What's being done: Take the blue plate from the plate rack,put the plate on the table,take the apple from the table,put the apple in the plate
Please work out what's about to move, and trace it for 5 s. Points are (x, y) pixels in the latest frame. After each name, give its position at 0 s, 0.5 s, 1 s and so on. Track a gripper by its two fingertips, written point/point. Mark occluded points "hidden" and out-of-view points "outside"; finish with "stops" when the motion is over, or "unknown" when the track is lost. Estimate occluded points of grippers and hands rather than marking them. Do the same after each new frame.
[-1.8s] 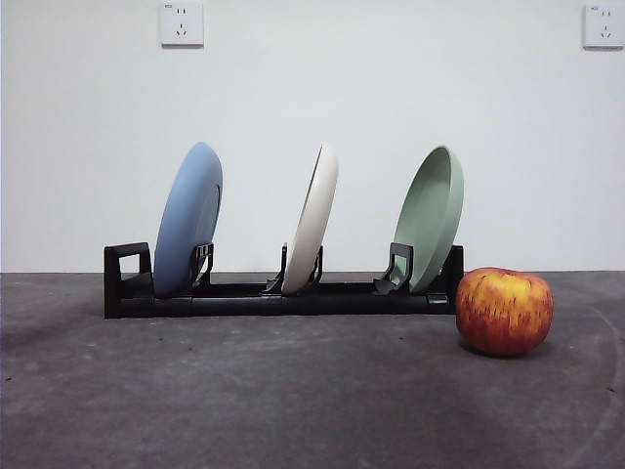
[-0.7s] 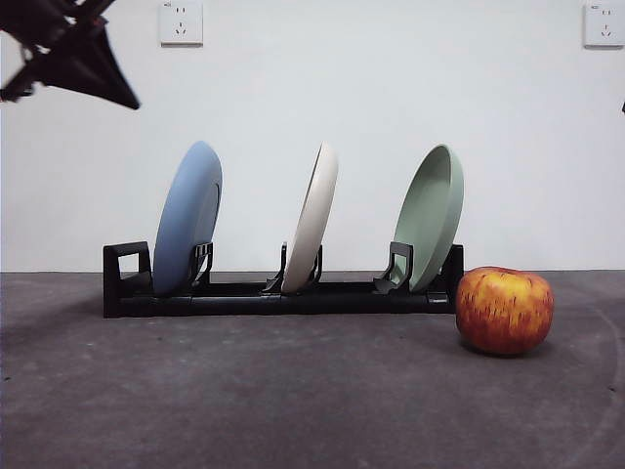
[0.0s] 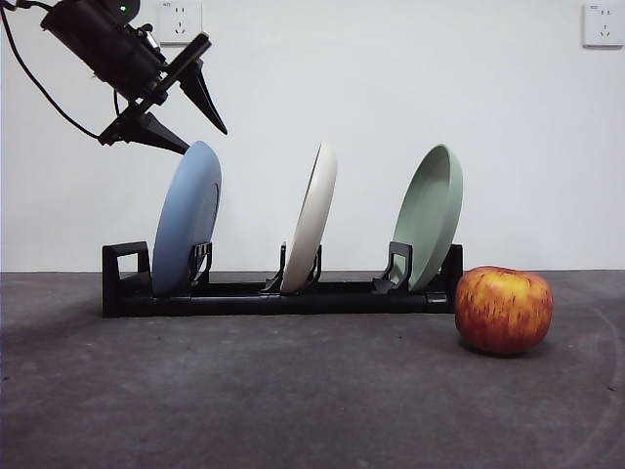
blue plate: (187, 219) (187, 219) (186, 211) (182, 52) (187, 64) (205, 149) (247, 317) (272, 380) stops
red-yellow apple: (504, 311) (504, 311) (504, 311) (504, 311) (504, 311) (504, 311) (504, 311) (504, 311) (504, 311) (504, 311) (507, 295)
left gripper: (227, 134)/(196, 156) (222, 158)/(206, 155) (217, 150)/(202, 146) outside outside outside (330, 279)/(316, 268) (372, 308)/(344, 301) outside outside outside
right gripper: outside outside outside outside outside outside outside outside outside (462, 246)/(563, 273) (456, 293)/(553, 305)

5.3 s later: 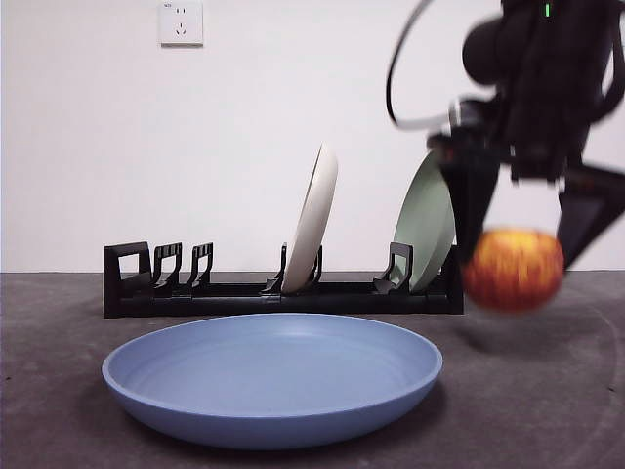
red-yellow apple: (513, 270) (333, 195) (270, 261) (270, 319) (276, 330) (286, 331) stops
right gripper: (463, 268)/(560, 275) (279, 184)/(382, 212) (213, 260)/(322, 269) (213, 323)/(323, 319) (202, 329)/(339, 328) (237, 10)/(372, 70) outside outside outside outside outside

